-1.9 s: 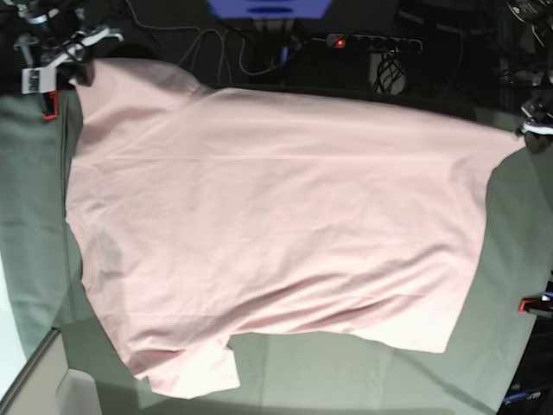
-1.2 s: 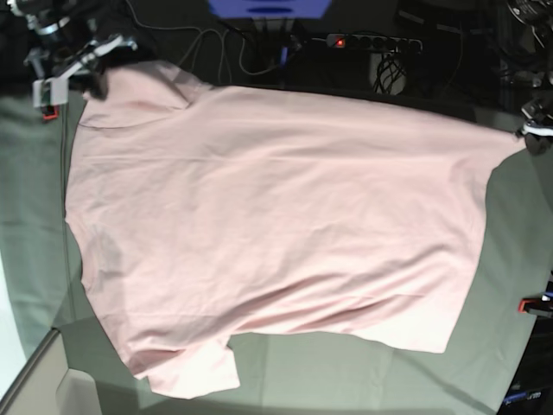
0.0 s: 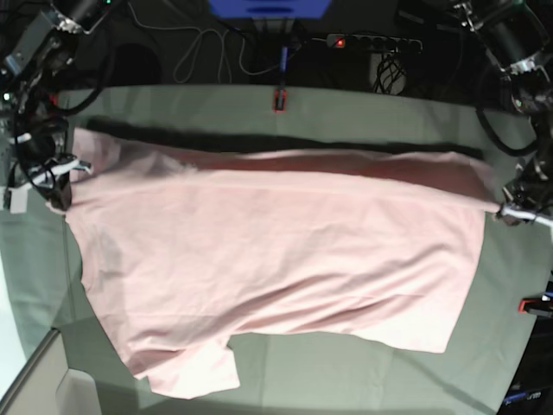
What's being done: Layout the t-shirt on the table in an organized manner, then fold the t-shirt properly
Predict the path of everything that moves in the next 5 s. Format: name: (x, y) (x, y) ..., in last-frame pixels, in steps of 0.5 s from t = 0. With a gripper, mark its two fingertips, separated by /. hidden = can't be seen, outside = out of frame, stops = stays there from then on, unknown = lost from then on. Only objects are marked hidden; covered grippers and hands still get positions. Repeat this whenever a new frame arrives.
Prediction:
pink t-shirt: (268, 250) (270, 252) (270, 253) (269, 253) (268, 253) (268, 253) (268, 251) (266, 254) (264, 233) (263, 211) (263, 209)
robot's left gripper: (506, 221)/(506, 221) (498, 231)/(498, 231) (499, 239)/(489, 246) (512, 195)/(480, 214) (497, 164)/(469, 184) (474, 173)/(473, 174) (477, 170)/(476, 170) (517, 226)/(516, 227) (494, 149)/(493, 150) (498, 126)/(497, 127) (519, 116)/(501, 128)
robot's right gripper: (67, 204)/(65, 204) (94, 236)/(92, 236) (106, 247)/(98, 247) (69, 233)/(47, 229) (75, 193)/(53, 189) (91, 169)/(70, 164) (75, 153)/(73, 153) (34, 205)/(32, 205) (49, 127)/(47, 127) (62, 99)/(60, 99) (53, 106)/(35, 104)

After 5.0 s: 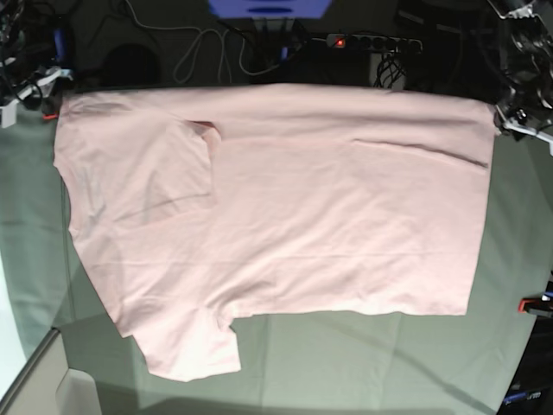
robot's left gripper: (519, 116)/(501, 128) (543, 161)/(524, 173) (551, 213)/(533, 227) (547, 227)/(530, 244) (521, 239)/(503, 254) (483, 257)/(463, 267) (490, 247)/(470, 256) (475, 252)/(471, 253) (473, 251)/(472, 251) (482, 248)/(481, 248) (489, 246)/(488, 246)
robot's right gripper: (53, 106)/(35, 104) (21, 152)/(3, 146) (100, 292)/(81, 291) (105, 292)/(84, 289) (116, 263)/(94, 262) (105, 261)/(100, 261) (105, 261)/(100, 261) (105, 261)/(100, 261) (106, 261)/(100, 261) (111, 264)/(107, 263) (84, 249)/(81, 248)

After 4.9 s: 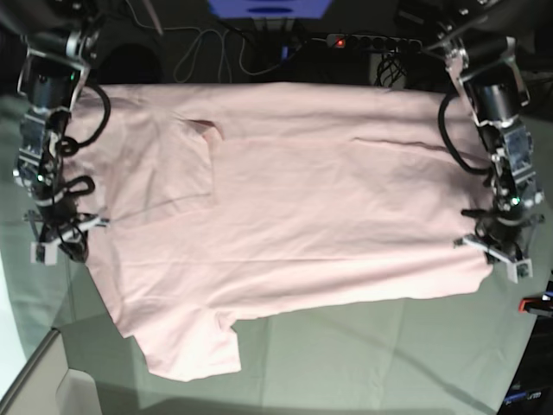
pink t-shirt: (261, 207) (261, 206) (261, 206) (261, 206) (261, 206) (261, 206) (261, 205) (263, 190) (265, 182) (265, 176) (265, 176)
robot's left gripper: (491, 258)/(490, 258) (489, 249)/(488, 249) (489, 249)/(488, 249) (489, 249)/(488, 249) (490, 250)/(488, 250) (489, 248)/(488, 248) (489, 248)/(488, 248) (497, 248)/(496, 248) (494, 214)/(492, 214) (499, 212)/(498, 213) (539, 203)/(520, 216)
robot's right gripper: (85, 258)/(82, 257) (96, 274)/(79, 271) (107, 263)/(94, 262) (80, 267)/(79, 267) (99, 288)/(77, 287) (105, 263)/(87, 260) (87, 263)/(86, 262) (69, 225)/(68, 224) (78, 190)/(77, 189) (74, 172)/(72, 172) (67, 180)/(44, 175)

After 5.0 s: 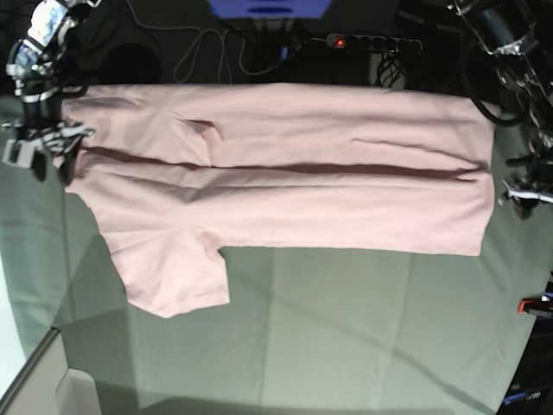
robot's left gripper: (539, 203)/(520, 216) (513, 249)/(489, 264) (490, 239)/(465, 251) (483, 248)/(474, 252) (470, 254)/(470, 254) (489, 263)/(463, 273) (482, 242)/(456, 251) (475, 249)/(473, 250) (477, 254)/(475, 255) (480, 276)/(479, 277) (480, 278)/(479, 278)
robot's right gripper: (67, 180)/(44, 175) (71, 229)/(49, 224) (76, 229)/(54, 225) (86, 240)/(64, 236) (81, 251)/(59, 247) (83, 250)/(61, 247) (83, 250)/(62, 246) (106, 262)/(83, 262) (118, 242)/(98, 240) (116, 237)/(103, 236) (126, 234)/(125, 234)

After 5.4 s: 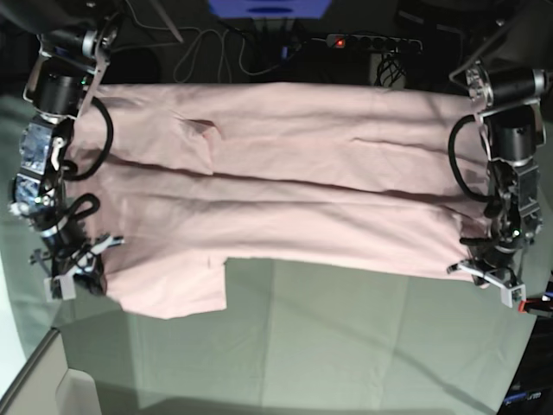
pink t-shirt: (267, 185) (273, 202) (274, 199) (271, 196) (271, 196) (270, 196) (270, 195) (270, 195) (273, 188) (276, 180) (278, 178)
robot's left gripper: (479, 279)/(478, 279) (492, 322)/(491, 323) (488, 313)/(487, 314) (478, 296)/(477, 297) (477, 289)/(476, 290) (476, 289)/(474, 289) (476, 287)/(474, 288) (476, 287)/(474, 288) (475, 286)/(473, 286) (474, 274)/(472, 274) (473, 274)/(472, 275)
robot's right gripper: (102, 287)/(101, 287) (86, 319)/(84, 319) (96, 310)/(95, 310) (104, 314)/(90, 313) (89, 266)/(71, 262) (102, 265)/(84, 261) (95, 281)/(76, 276) (117, 266)/(99, 263) (86, 249)/(84, 249) (108, 189)/(98, 189) (102, 232)/(79, 231)

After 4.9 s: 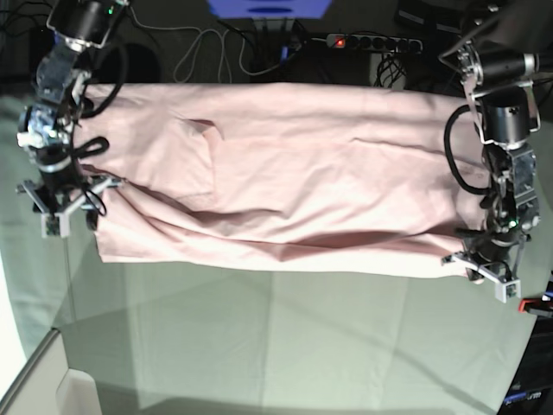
pink t-shirt: (278, 178) (278, 178) (276, 184) (273, 195) (274, 199) (273, 190) (268, 176) (265, 166) (265, 163) (265, 160) (264, 158)
robot's left gripper: (473, 274)/(472, 274) (473, 274)/(471, 275) (473, 275)/(472, 276) (481, 308)/(479, 309) (497, 313)/(496, 314) (492, 280)/(491, 280) (490, 233)/(489, 233) (490, 210)/(488, 210) (504, 189)/(503, 190) (492, 182)/(491, 183) (486, 169)/(484, 169)
robot's right gripper: (95, 224)/(71, 225) (103, 227)/(82, 225) (91, 230)/(90, 230) (84, 298)/(83, 298) (84, 326)/(82, 326) (96, 277)/(94, 277) (81, 235)/(79, 235) (77, 197)/(76, 197) (87, 176)/(85, 176) (79, 161)/(78, 161) (85, 150)/(80, 149)

